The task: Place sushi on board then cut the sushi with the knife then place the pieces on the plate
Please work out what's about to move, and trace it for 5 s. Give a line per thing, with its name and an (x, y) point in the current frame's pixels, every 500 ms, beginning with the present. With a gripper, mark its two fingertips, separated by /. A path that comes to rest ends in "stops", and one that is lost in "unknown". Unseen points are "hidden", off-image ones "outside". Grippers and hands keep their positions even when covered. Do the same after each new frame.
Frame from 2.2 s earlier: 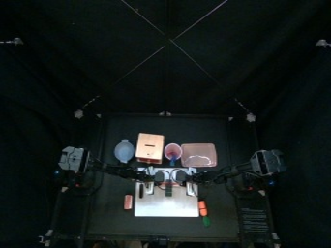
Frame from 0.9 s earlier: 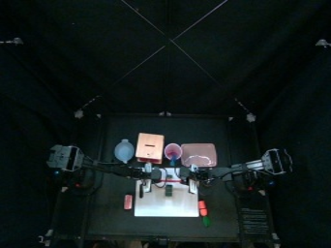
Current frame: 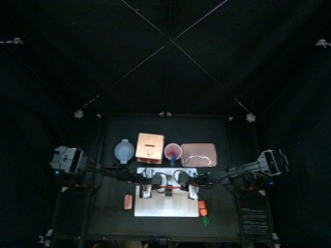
red knife: (170, 187) (170, 188) (170, 189) (169, 190) (169, 191) (169, 193) (169, 196) stops
left gripper: (161, 186)/(160, 188) (161, 186)/(161, 188) (162, 187)/(161, 189) (161, 188)/(161, 190) (160, 189)/(160, 191) (160, 191)/(159, 193) (159, 195)/(159, 197) stops
right gripper: (178, 186)/(178, 188) (177, 187)/(178, 189) (175, 188)/(176, 190) (176, 189)/(176, 191) (176, 190)/(176, 192) (176, 192)/(176, 194) (176, 195)/(177, 197) stops

